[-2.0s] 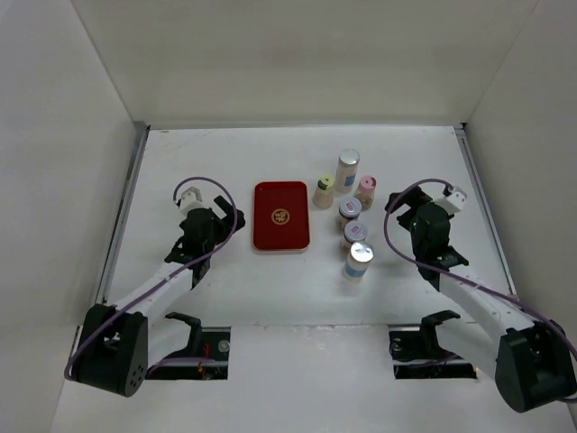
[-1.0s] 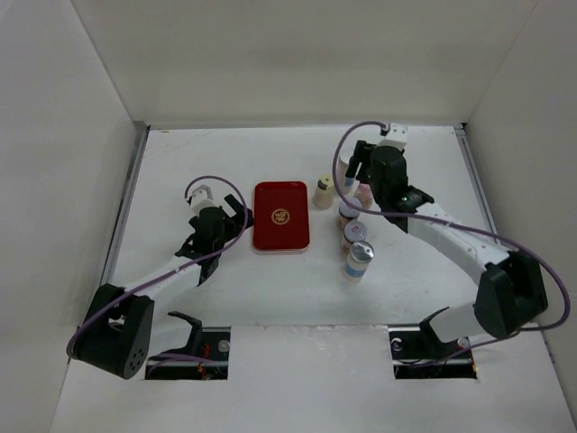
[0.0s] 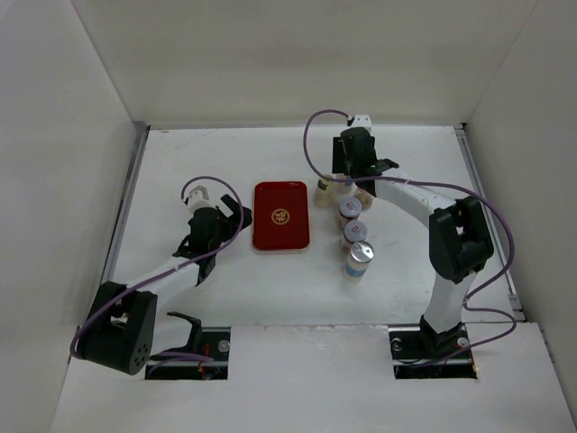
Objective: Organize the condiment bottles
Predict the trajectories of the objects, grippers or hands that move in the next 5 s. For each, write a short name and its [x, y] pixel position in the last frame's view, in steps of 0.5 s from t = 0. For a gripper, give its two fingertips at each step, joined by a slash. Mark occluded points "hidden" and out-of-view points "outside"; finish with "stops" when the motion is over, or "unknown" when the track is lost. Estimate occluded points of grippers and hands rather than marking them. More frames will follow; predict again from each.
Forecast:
tall silver-capped white bottle: [346, 170] [303, 177] [266, 184] stops
yellow-capped bottle: [325, 191] [325, 191] [325, 191] [325, 191] [325, 191] [325, 191] [325, 185] [302, 195] [278, 205] [266, 210] [266, 210]
robot's left gripper: [225, 224]/[249, 210] [215, 227]/[237, 212] [213, 227]/[234, 211] [214, 228]/[235, 212] stops
robot's right gripper: [339, 161]/[359, 161] [306, 143]/[327, 140] [259, 181]/[278, 174] [257, 172]/[283, 164] [305, 157]/[332, 155] [316, 183]/[334, 181] [317, 180]/[333, 178] [271, 198]/[286, 194] [258, 203]/[277, 197] [303, 176]/[327, 174] [358, 181]/[384, 185]

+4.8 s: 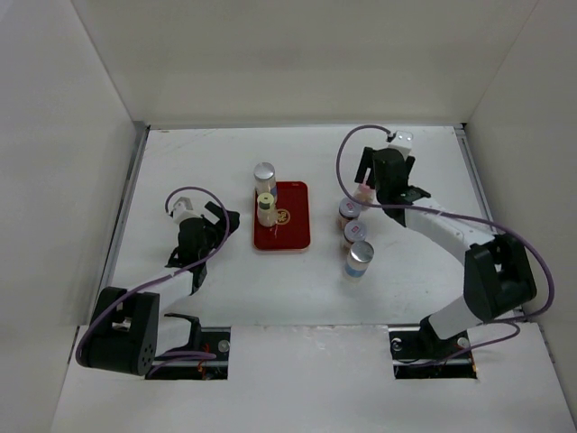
pink-capped bottle: [365, 192] [363, 188] [325, 187] [278, 212] [263, 230] stops
silver-capped bottle with blue label: [358, 261] [358, 261] [358, 261] [358, 261] [358, 261] [358, 261] [358, 261] [357, 261] [356, 261] [355, 260] [325, 227]
robot's right gripper: [362, 169]/[389, 174] [359, 181]/[374, 183] [331, 161]/[348, 161] [265, 215]/[280, 208] [254, 226]/[269, 219] [251, 231]/[273, 220] [312, 202]/[339, 197] [356, 239]/[389, 238] [345, 249]/[376, 247] [343, 254]/[363, 251] [318, 233]/[339, 226]

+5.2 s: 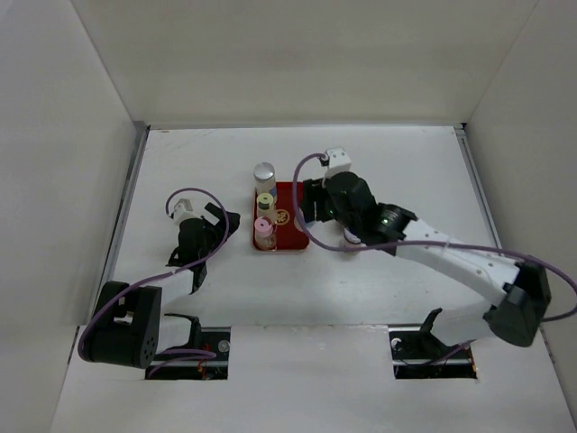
silver-capped bottle with blue label: [309, 209] [297, 182] stops
short jar with printed lid: hidden [349, 213] [349, 213] [349, 213] [349, 213] [349, 213] [344, 212] [317, 209] [293, 207] stops
robot's right gripper: [301, 202]/[322, 196] [286, 176]/[306, 171] [282, 175]/[302, 169] [307, 170]/[331, 166] [338, 190]/[366, 189] [337, 204]/[362, 202] [338, 206]/[359, 205] [290, 189]/[311, 185] [283, 200]/[303, 195] [304, 185]/[333, 180] [347, 228]/[378, 226]

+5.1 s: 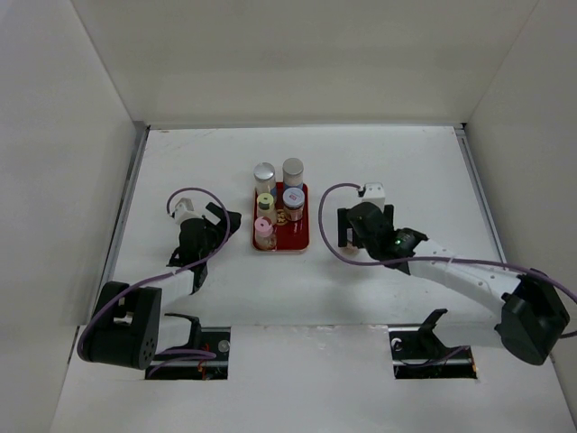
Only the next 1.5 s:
short jar with printed lid: [353, 236] [351, 235] [320, 220] [294, 229]
robot's right gripper: [343, 231]/[373, 229] [340, 229]/[362, 227] [313, 213]/[335, 208] [283, 225]/[303, 218]

